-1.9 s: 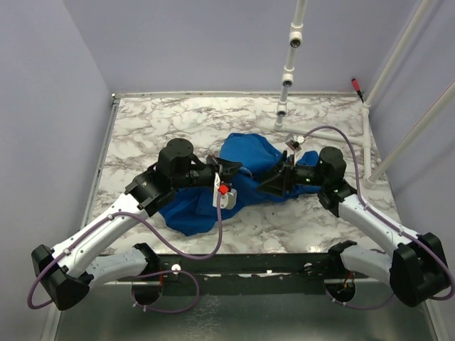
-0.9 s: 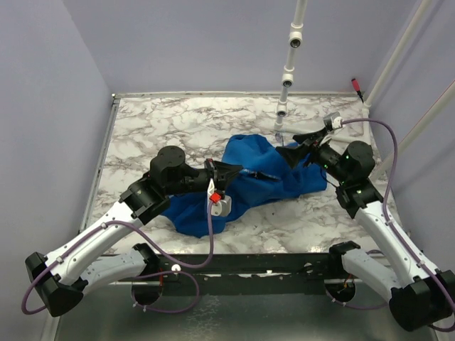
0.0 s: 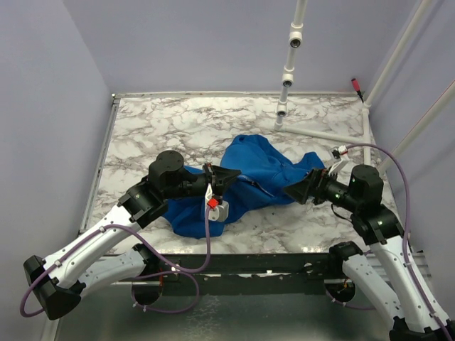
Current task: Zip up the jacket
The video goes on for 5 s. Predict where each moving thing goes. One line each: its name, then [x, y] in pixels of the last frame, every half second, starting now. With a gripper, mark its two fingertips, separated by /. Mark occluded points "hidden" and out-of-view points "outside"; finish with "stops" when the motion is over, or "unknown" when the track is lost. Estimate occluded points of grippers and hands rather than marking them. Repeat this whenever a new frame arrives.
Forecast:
robot's left gripper: [241, 174]/[241, 174] [241, 174]/[241, 174] [241, 176]/[241, 176] [238, 178]/[238, 178] [229, 178]/[229, 178] [230, 177]/[230, 177] [231, 175]/[231, 175] [231, 175]/[231, 175] [231, 173]/[231, 173] [229, 173]/[229, 173] [229, 168]/[229, 168]
robot's right gripper: [283, 187]/[297, 186] [279, 185]/[286, 185] [275, 147]/[276, 146] [263, 128]/[270, 126] [292, 143]/[313, 145] [304, 183]/[319, 188] [296, 169]/[306, 177] [308, 160]/[308, 160] [333, 151]/[334, 152] [324, 157]/[337, 161] [299, 186]/[314, 189]

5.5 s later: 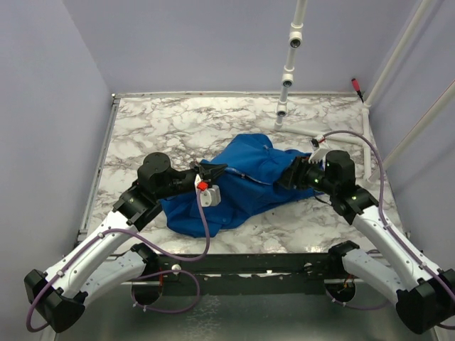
blue zip jacket: [240, 185] [240, 185] [240, 185] [240, 185] [237, 186] [233, 188] [234, 180] [233, 186] [231, 187] stops
robot's left gripper: [228, 167]/[228, 167] [228, 166]/[228, 166] [227, 166]/[227, 166] [227, 167]/[227, 167] [227, 156]/[227, 156] [231, 148]/[231, 148] [240, 135]/[240, 135] [234, 152]/[234, 152] [229, 160]/[229, 160] [220, 169]/[220, 169] [219, 170]/[219, 170]
robot's right gripper: [274, 175]/[284, 175] [263, 145]/[274, 141] [258, 147]/[272, 132] [272, 164]/[285, 155] [283, 171]/[291, 163] [265, 176]/[264, 161] [247, 151]/[257, 134] [259, 154]/[279, 142] [243, 146]/[260, 132] [237, 144]/[248, 127] [246, 171]/[258, 153]

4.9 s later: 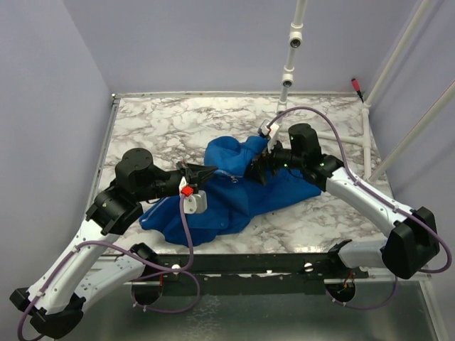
robot's left gripper: [219, 170]/[219, 170] [218, 169]/[218, 169] [217, 170]/[217, 170] [217, 170]/[217, 170] [215, 168]/[215, 168] [210, 155]/[210, 155] [209, 161]/[209, 161] stops
robot's right gripper: [245, 174]/[257, 156] [249, 168]/[258, 153] [252, 164]/[261, 149] [258, 153]/[258, 153] [281, 151]/[281, 150] [308, 145]/[308, 145] [314, 170]/[314, 170] [280, 178]/[297, 171] [268, 179]/[277, 170] [275, 172]/[275, 172] [289, 182]/[289, 182]

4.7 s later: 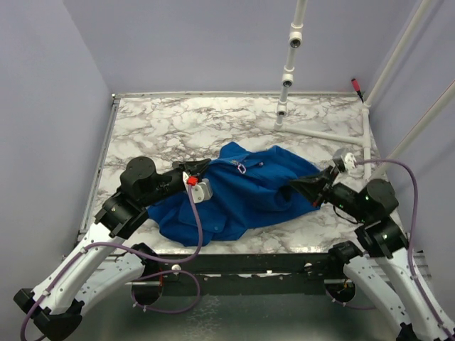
robot's left gripper: [211, 160]/[211, 160] [212, 161]/[212, 161] [212, 162]/[212, 162] [214, 170]/[214, 170] [215, 169]/[215, 169] [215, 171]/[215, 171] [219, 167]/[219, 167] [214, 166]/[214, 166] stops
robot's right gripper: [290, 177]/[290, 177] [282, 189]/[289, 182] [270, 163]/[279, 147] [250, 171]/[257, 161] [245, 181]/[251, 171] [243, 178]/[247, 167] [240, 182]/[241, 172] [243, 184]/[243, 174] [243, 166]/[244, 153] [236, 177]/[238, 171] [245, 172]/[248, 162]

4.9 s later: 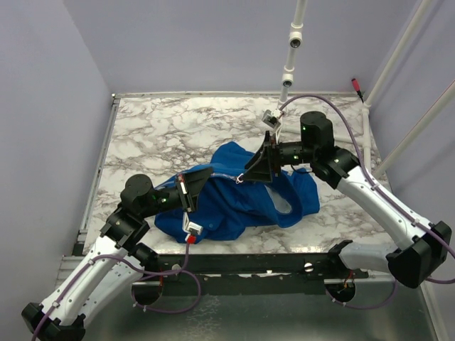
robot's left gripper: [212, 169]/[212, 169] [212, 169]/[212, 169] [215, 167]/[215, 167] [215, 163]/[215, 163] [214, 160]/[214, 160] [214, 159]/[214, 159] [215, 160]/[215, 160] [214, 160]/[214, 160] [213, 161]/[213, 161] [212, 162]/[212, 162] [213, 145]/[210, 160]
robot's right gripper: [242, 176]/[244, 167] [247, 167]/[250, 160] [251, 193]/[254, 181] [259, 186]/[262, 172] [243, 189]/[246, 178] [238, 179]/[241, 170] [238, 173]/[239, 167] [241, 169]/[241, 168] [255, 164]/[255, 164] [279, 157]/[279, 157] [286, 149]/[286, 148]

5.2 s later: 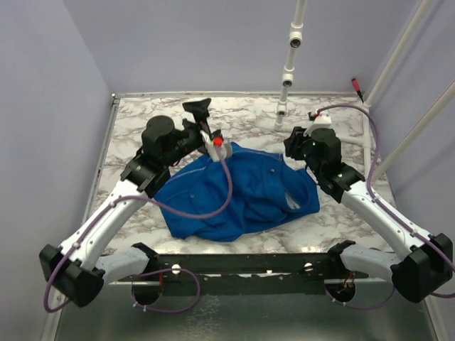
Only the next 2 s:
robot's left gripper: [210, 100]/[219, 128] [154, 108]/[177, 119] [154, 158]/[176, 162] [149, 165]/[172, 166] [148, 156]/[171, 156]
robot's right gripper: [285, 139]/[298, 140] [321, 137]/[344, 148] [338, 157]/[359, 170] [325, 158]/[348, 165] [324, 153]/[347, 159]

